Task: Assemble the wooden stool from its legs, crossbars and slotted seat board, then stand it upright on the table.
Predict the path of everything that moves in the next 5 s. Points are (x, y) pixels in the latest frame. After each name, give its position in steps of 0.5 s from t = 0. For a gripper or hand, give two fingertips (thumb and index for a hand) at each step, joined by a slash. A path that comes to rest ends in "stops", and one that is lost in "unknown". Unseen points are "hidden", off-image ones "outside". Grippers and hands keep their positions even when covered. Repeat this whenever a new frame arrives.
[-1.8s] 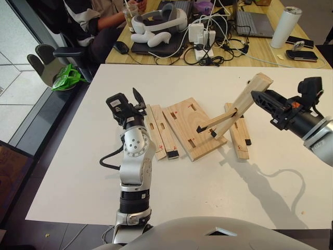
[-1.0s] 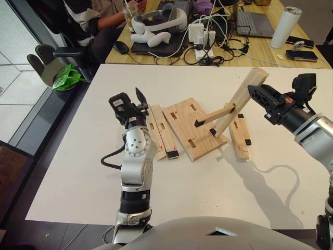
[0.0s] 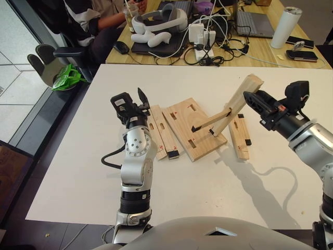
slotted wooden seat board: (194, 129) (192, 128) (201, 112) (201, 110) (202, 110) (205, 106) (207, 104) stops
wooden leg 1: (236, 105) (235, 108) (237, 95) (238, 95) stops
black-tipped wooden crossbar: (211, 121) (211, 125) (211, 106) (211, 103) (213, 102) (212, 98) stops
left gripper: (124, 94)/(138, 88) (126, 93)/(140, 88) (131, 89)/(146, 85) (134, 87)/(150, 84) (137, 84)/(153, 81) (140, 81)/(156, 79) (145, 98)/(162, 97) (150, 126)/(171, 129) (143, 128)/(162, 131) (145, 120)/(165, 122) (147, 112)/(167, 114)
right gripper: (243, 92)/(251, 90) (243, 101)/(251, 97) (244, 86)/(253, 84) (245, 72)/(260, 70) (267, 19)/(290, 18) (260, 22)/(280, 25) (228, 60)/(246, 61) (194, 98)/(211, 92) (193, 140)/(205, 129) (184, 146)/(194, 137) (176, 153)/(184, 146)
bystander's hand: (138, 4)/(144, 2) (138, 8)/(144, 6) (138, 7)/(144, 5) (137, 4)/(143, 2) (138, 3)/(144, 1) (138, 3)/(144, 1) (138, 3)/(144, 1) (139, 4)/(145, 2) (130, 2)/(135, 1) (130, 8)/(137, 6) (131, 13)/(140, 11)

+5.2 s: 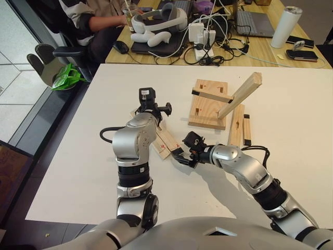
wooden leg 2: (163, 133) (171, 126) (171, 117) (170, 108) (168, 103) (164, 107) (163, 106) (172, 108) (172, 104) (177, 102) (165, 98)
left gripper: (147, 108)/(169, 110) (151, 107)/(172, 108) (147, 108)/(168, 109) (141, 110)/(162, 110) (131, 101)/(152, 100) (136, 85)/(156, 84) (143, 91)/(163, 91) (145, 90)/(163, 90) (157, 91)/(167, 92) (162, 89)/(172, 90) (152, 89)/(161, 88)
right gripper: (173, 155)/(180, 149) (179, 145)/(185, 139) (181, 136)/(187, 131) (181, 128)/(189, 123) (180, 124)/(188, 118) (177, 128)/(186, 122) (178, 127)/(187, 120) (187, 129)/(196, 123) (189, 129)/(198, 122) (198, 132)/(208, 123) (201, 134)/(212, 120)
bystander's hand: (131, 15)/(140, 12) (131, 16)/(141, 12) outside outside outside (113, 26)/(116, 33) (116, 29)/(118, 38) (117, 29)/(118, 38) (118, 30)/(118, 38) stops

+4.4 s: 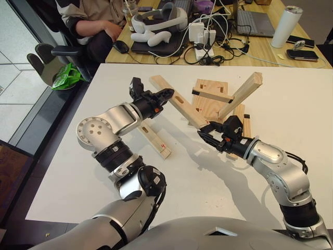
slotted wooden seat board: (208, 104) (208, 104) (208, 104) (208, 104) (208, 104) (208, 104) (205, 105) (203, 105) stops
wooden leg 1: (240, 95) (240, 95) (240, 95) (240, 95) (240, 95) (239, 96) (232, 97) (225, 98) (220, 99) (218, 99) (220, 98)
black-tipped wooden crossbar: (212, 95) (212, 95) (212, 95) (212, 95) (212, 95) (211, 95) (205, 95) (198, 95) (195, 94) stops
wooden leg 2: (180, 103) (167, 99) (155, 95) (148, 89) (153, 81) (164, 77) (163, 79) (162, 80) (162, 82) (163, 83) (168, 82)
left gripper: (164, 90)/(174, 91) (154, 89)/(163, 89) (144, 89)/(152, 87) (140, 86)/(148, 83) (146, 80)/(156, 77) (157, 76)/(167, 74) (156, 77)/(166, 74) (155, 78)/(164, 75) (156, 79)/(164, 78) (157, 80)/(166, 79) (162, 79)/(172, 79)
right gripper: (198, 131)/(207, 123) (200, 133)/(211, 121) (203, 136)/(215, 118) (246, 97)/(256, 85) (317, 32)/(327, 35) (271, 86)/(303, 93) (265, 84)/(300, 91) (260, 83)/(297, 89) (265, 77)/(304, 84) (271, 72)/(310, 80) (268, 72)/(308, 79)

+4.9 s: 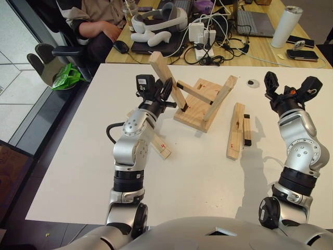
slotted wooden seat board: (201, 105) (202, 106) (205, 106) (210, 105) (213, 106) (215, 106) (218, 107) (220, 107) (218, 107) (211, 110) (205, 111)
wooden leg 1: (220, 98) (222, 99) (226, 99) (231, 98) (236, 97) (241, 97) (245, 96) (249, 96) (246, 97) (237, 101) (236, 101)
black-tipped wooden crossbar: (195, 93) (196, 95) (201, 96) (205, 94) (210, 93) (215, 92) (219, 92) (222, 93) (219, 93) (210, 97) (208, 101)
wooden leg 2: (168, 81) (169, 85) (172, 87) (182, 84) (185, 85) (189, 86) (192, 87) (196, 88) (193, 87) (184, 91) (181, 98)
left gripper: (162, 78)/(172, 78) (162, 83)/(172, 83) (164, 84)/(174, 84) (176, 82)/(186, 83) (173, 90)/(184, 91) (171, 99)/(182, 100) (169, 103)/(181, 104) (168, 104)/(180, 105) (166, 100)/(178, 102) (166, 100)/(177, 102) (164, 103)/(175, 106)
right gripper: (268, 72)/(308, 80) (266, 71)/(305, 79) (266, 69)/(306, 77) (258, 66)/(300, 73) (251, 77)/(290, 76) (244, 87)/(279, 78) (243, 90)/(276, 76) (246, 87)/(277, 70) (239, 90)/(259, 82) (235, 93)/(251, 85) (236, 95)/(252, 84)

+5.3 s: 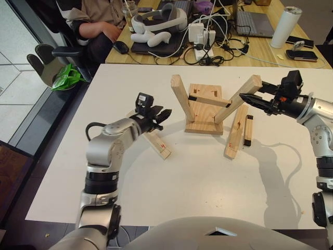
slotted wooden seat board: (204, 109) (206, 110) (205, 112) (204, 113) (204, 113) (203, 113) (201, 114) (200, 115) (200, 119) (200, 122) (197, 122)
wooden leg 1: (238, 99) (240, 99) (239, 99) (238, 99) (238, 99) (236, 99) (234, 99) (233, 100) (234, 105) stops
black-tipped wooden crossbar: (210, 101) (211, 101) (211, 102) (210, 103) (209, 103) (208, 103) (206, 104) (205, 105) (206, 109) (206, 112) (206, 115)
wooden leg 2: (183, 98) (184, 99) (185, 103) (187, 104) (186, 104) (185, 105) (183, 106) (182, 108) (180, 112) (180, 115) (178, 115)
left gripper: (163, 107)/(172, 110) (158, 90)/(168, 100) (173, 85)/(181, 101) (178, 86)/(185, 104) (178, 86)/(186, 103) (181, 84)/(189, 103) (184, 85)/(191, 104) (185, 89)/(189, 104) (182, 93)/(187, 108) (178, 96)/(185, 109) (174, 95)/(184, 107)
right gripper: (239, 94)/(254, 82) (241, 94)/(256, 81) (241, 93)/(255, 80) (240, 93)/(254, 80) (239, 93)/(253, 79) (238, 94)/(251, 80) (235, 94)/(249, 79) (235, 94)/(249, 80) (236, 99)/(250, 86) (236, 102)/(251, 89) (235, 102)/(250, 90)

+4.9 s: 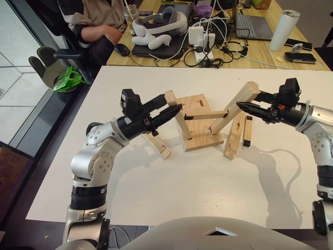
slotted wooden seat board: (198, 122) (193, 122) (188, 121) (188, 121) (188, 121) (188, 121) (187, 120) (185, 118) stops
wooden leg 1: (235, 107) (232, 104) (229, 101) (229, 101) (228, 101) (228, 100) (225, 96) (222, 93) stops
black-tipped wooden crossbar: (206, 115) (205, 115) (203, 114) (202, 112) (202, 112) (201, 112) (199, 109) stops
left gripper: (173, 94)/(183, 105) (180, 101)/(190, 113) (184, 105)/(195, 118) (176, 96)/(192, 111) (167, 86)/(185, 99) (166, 78)/(184, 89) (177, 81)/(196, 94) (170, 75)/(190, 85) (153, 72)/(172, 69) (146, 83)/(166, 80) (117, 70)/(138, 66)
right gripper: (236, 103)/(252, 92) (230, 96)/(241, 84) (221, 86)/(230, 74) (201, 61)/(216, 55) (195, 65)/(212, 61) (194, 85)/(211, 80) (190, 91)/(206, 85) (185, 65)/(204, 57) (181, 89)/(198, 82) (175, 75)/(192, 71) (313, 5)/(332, 10)

